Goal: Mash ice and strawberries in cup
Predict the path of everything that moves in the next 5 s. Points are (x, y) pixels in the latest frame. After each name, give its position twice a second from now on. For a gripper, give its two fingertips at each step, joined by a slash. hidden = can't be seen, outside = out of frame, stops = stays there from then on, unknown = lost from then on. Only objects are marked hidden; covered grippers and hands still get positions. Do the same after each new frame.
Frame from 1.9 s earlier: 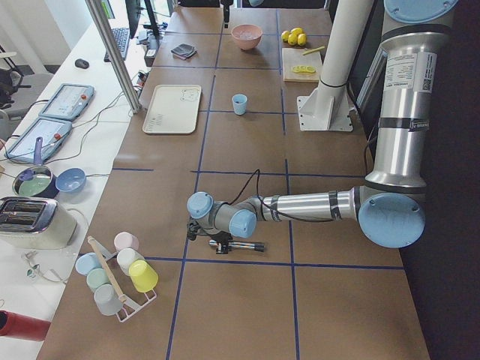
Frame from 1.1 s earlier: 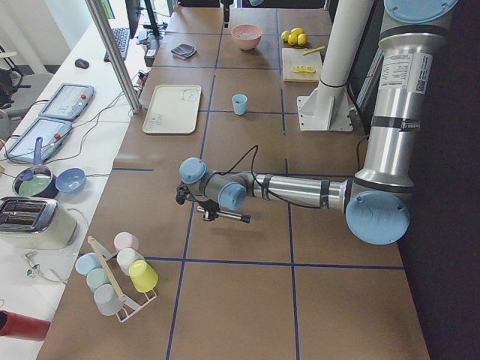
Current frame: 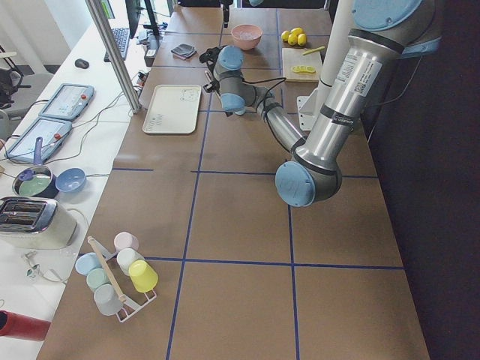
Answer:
steel muddler with black tip: (215, 85) (221, 82) (228, 79) (234, 77) (236, 81) (239, 85) (239, 85) (238, 83) (233, 76) (229, 72) (218, 94)
robot's left gripper: (212, 91)/(217, 88) (224, 69)/(229, 67) (227, 70)/(231, 68) (231, 73)/(235, 71) (234, 76)/(238, 74) (235, 80)/(240, 78) (236, 81)/(240, 79) (236, 79)/(241, 77) (233, 70)/(238, 68) (225, 66)/(229, 64) (213, 82)/(217, 80)

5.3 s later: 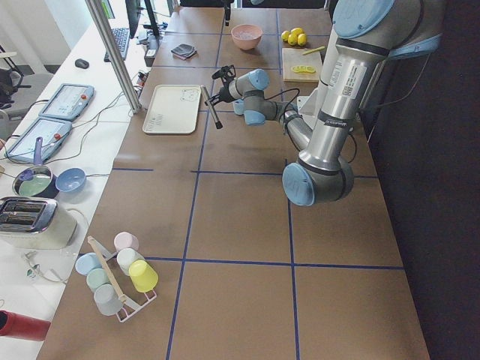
steel muddler with black tip: (211, 107) (211, 150) (213, 187) (224, 206) (235, 224) (237, 233) (236, 237) (235, 240) (234, 241) (234, 242) (234, 245)
robot's left gripper: (206, 103)/(209, 101) (194, 145)/(197, 141) (211, 197)/(213, 192) (231, 221)/(231, 215) (233, 233)/(234, 227) (228, 237)/(229, 232) (227, 242)/(228, 237) (227, 245)/(228, 239) (227, 246)/(228, 240) (226, 246)/(227, 240) (224, 250)/(226, 239)

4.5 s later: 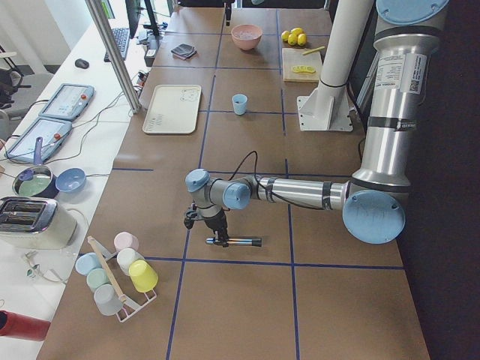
robot's left gripper: (226, 246)/(227, 240) (224, 250)/(226, 239) (219, 248)/(222, 232) (211, 231)/(214, 212) (205, 230)/(210, 207) (203, 243)/(207, 217) (208, 247)/(211, 220) (211, 247)/(213, 220) (215, 247)/(217, 220) (220, 257)/(221, 230) (226, 264)/(227, 236)
robot's right gripper: (228, 25)/(228, 18) (228, 25)/(228, 18) (228, 24)/(228, 17) (229, 23)/(229, 16) (230, 15)/(229, 8) (237, 6)/outside (242, 2)/outside (240, 0)/outside outside (238, 1)/outside (237, 5)/outside

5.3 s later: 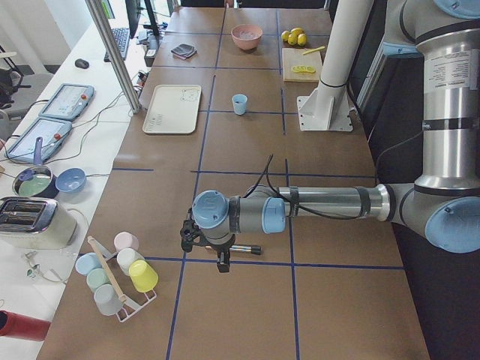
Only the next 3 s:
robot's left gripper: (227, 265)/(227, 237) (223, 261)/(225, 234) (220, 254)/(223, 227) stops

